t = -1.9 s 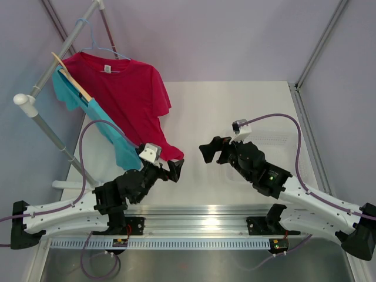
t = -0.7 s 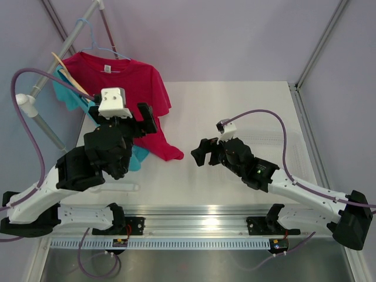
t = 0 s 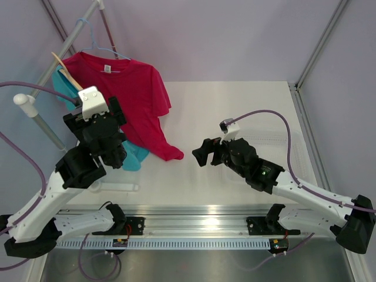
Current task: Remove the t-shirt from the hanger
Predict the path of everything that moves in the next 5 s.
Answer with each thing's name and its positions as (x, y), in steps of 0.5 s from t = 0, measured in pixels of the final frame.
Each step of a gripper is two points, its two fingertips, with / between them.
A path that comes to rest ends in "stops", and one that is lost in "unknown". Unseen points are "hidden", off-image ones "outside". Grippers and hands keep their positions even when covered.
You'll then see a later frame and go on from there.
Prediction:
teal t-shirt: (100, 120) (100, 120) (101, 118) (102, 118) (102, 118) (105, 124) (115, 131) (138, 136) (166, 146) (170, 159) (168, 170)
beige plastic hanger: (79, 88) (79, 88) (83, 83) (79, 78) (79, 75) (81, 78) (102, 90) (138, 108) (181, 135) (191, 144) (190, 145)
red t-shirt: (125, 101) (125, 101) (127, 101) (126, 102) (125, 101) (124, 101) (122, 100) (119, 98) (122, 95) (116, 98) (119, 100)
robot's left gripper: (80, 117)/(107, 106) (86, 111)/(109, 102) (92, 101)/(96, 99) (85, 94)/(90, 92) (86, 92)/(91, 90) (83, 96)/(88, 95) (97, 106)/(102, 106) (129, 125)/(134, 126) (162, 155)/(166, 158) (177, 167)/(181, 169) (165, 164)/(174, 172)
robot's right gripper: (194, 151)/(211, 146) (195, 150)/(213, 144) (195, 150)/(213, 144) (195, 150)/(213, 144) (195, 150)/(213, 144) (195, 150)/(213, 144) (195, 150)/(213, 144) (192, 153)/(209, 144) (207, 129)/(222, 116) (191, 136)/(201, 125) (193, 131)/(193, 131)

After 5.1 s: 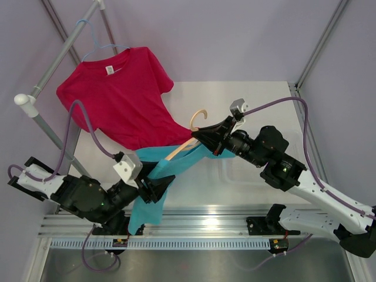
teal t-shirt: (167, 172) (171, 166) (184, 163) (192, 155) (194, 153) (198, 153) (202, 154) (200, 170) (185, 165) (184, 169) (184, 171)
beige plastic hanger: (189, 145) (201, 138) (215, 130) (224, 119) (228, 112) (226, 105) (213, 103) (235, 111) (266, 125) (261, 135) (255, 156)
robot's left gripper: (164, 164)/(175, 176) (170, 176)/(184, 197) (172, 183)/(175, 186) (156, 169)/(156, 169) (158, 170)/(158, 170) (148, 166)/(148, 166) (163, 174)/(163, 174) (167, 161)/(167, 161) (148, 124)/(148, 124) (172, 134)/(174, 134) (176, 132)/(198, 141)
robot's right gripper: (194, 131)/(194, 130) (204, 123)/(205, 123) (226, 114)/(226, 113) (242, 94)/(243, 94) (252, 89)/(253, 89) (256, 86)/(256, 86) (238, 80)/(238, 80) (261, 85)/(261, 85) (312, 111)/(312, 111) (289, 118)/(289, 118) (279, 145)/(279, 145)

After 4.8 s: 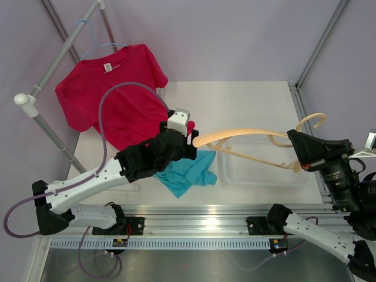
beige plastic hanger: (261, 146) (247, 171) (235, 187) (227, 190) (217, 185) (189, 170) (149, 150) (119, 126) (100, 116) (85, 115) (81, 110)
robot's left gripper: (178, 137)/(198, 143) (172, 125)/(189, 142) (194, 152)/(201, 176) (200, 185)/(200, 186) (197, 183)/(197, 185) (182, 164)/(183, 165) (139, 162)/(141, 162) (120, 136)/(123, 136) (101, 131)/(103, 129) (84, 125)/(86, 123) (83, 116)/(86, 115)
robot's right gripper: (290, 129)/(290, 129) (256, 159)/(256, 158) (231, 171)/(231, 171) (223, 176)/(223, 175) (221, 179)/(223, 162) (225, 162)/(235, 147) (240, 157)/(253, 147) (241, 157)/(254, 147) (246, 159)/(259, 149) (254, 160)/(266, 151) (252, 159)/(265, 150)

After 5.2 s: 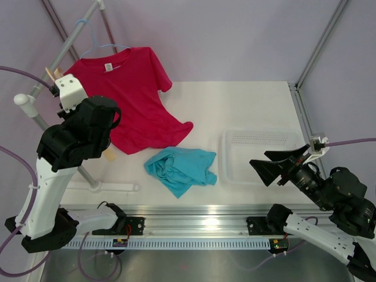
teal t-shirt: (182, 170) (182, 170) (182, 170) (182, 170) (182, 170) (182, 170) (182, 170) (182, 170) (182, 170) (196, 153) (226, 118)
beige plastic hanger: (79, 109) (72, 107) (71, 107) (71, 107) (73, 106) (76, 106) (74, 102) (72, 99) (70, 99) stops
robot's left gripper: (78, 114)/(81, 113) (70, 112)/(73, 111) (69, 110)/(71, 109) (68, 110)/(70, 109) (63, 115)/(85, 106) (72, 111)/(101, 106) (134, 119)/(154, 127) (135, 137)/(143, 164) (144, 156)/(150, 181) (146, 156)/(153, 175) (151, 147)/(161, 159)
robot's right gripper: (251, 159)/(265, 151) (258, 162)/(272, 153) (261, 162)/(274, 153) (263, 163)/(276, 154) (266, 165)/(279, 156) (261, 163)/(275, 154) (232, 161)/(249, 151) (178, 165)/(193, 155) (169, 168)/(184, 160) (186, 160)/(187, 160) (221, 97)/(222, 97)

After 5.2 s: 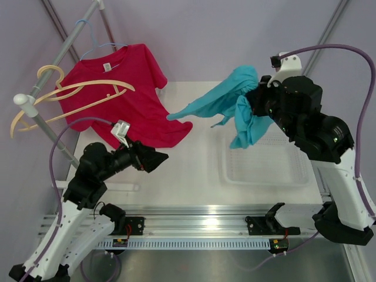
teal t-shirt: (236, 106) (273, 141) (261, 146) (254, 152) (254, 159) stops
beige plastic hanger: (69, 98) (72, 100) (73, 99) (75, 100) (76, 101) (77, 103) (79, 106) (80, 108) (79, 109) (77, 106) (76, 103)
robot's left gripper: (156, 149)/(168, 155) (179, 161)/(196, 170) (173, 152)/(192, 160) (161, 153)/(181, 160) (155, 152)/(175, 158) (158, 153)/(178, 160) (158, 153)/(178, 160) (157, 154)/(177, 160) (157, 122)/(182, 123) (141, 88)/(166, 83) (137, 75)/(160, 67)
robot's right gripper: (249, 94)/(250, 94) (280, 120)/(281, 120) (273, 128)/(274, 128) (271, 132)/(272, 132) (259, 138)/(274, 142) (254, 136)/(265, 140) (254, 148)/(265, 154) (256, 132)/(271, 141) (245, 131)/(265, 138) (234, 140)/(251, 141) (232, 144)/(247, 142)

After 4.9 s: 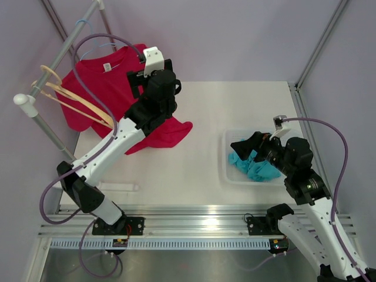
robot's left gripper: (134, 80)/(158, 72) (132, 63)/(150, 55) (112, 59)/(126, 48) (100, 58)/(113, 45) (100, 55)/(112, 43) (103, 58)/(117, 44) (100, 54)/(113, 37) (100, 53)/(113, 35) (100, 56)/(111, 37) (103, 53)/(110, 40) (108, 45)/(108, 45)
robot's right gripper: (232, 144)/(248, 142) (233, 145)/(248, 143) (233, 147)/(248, 143) (232, 146)/(247, 143) (232, 148)/(247, 144) (232, 149)/(246, 144) (231, 150)/(245, 145) (230, 153)/(243, 147) stops

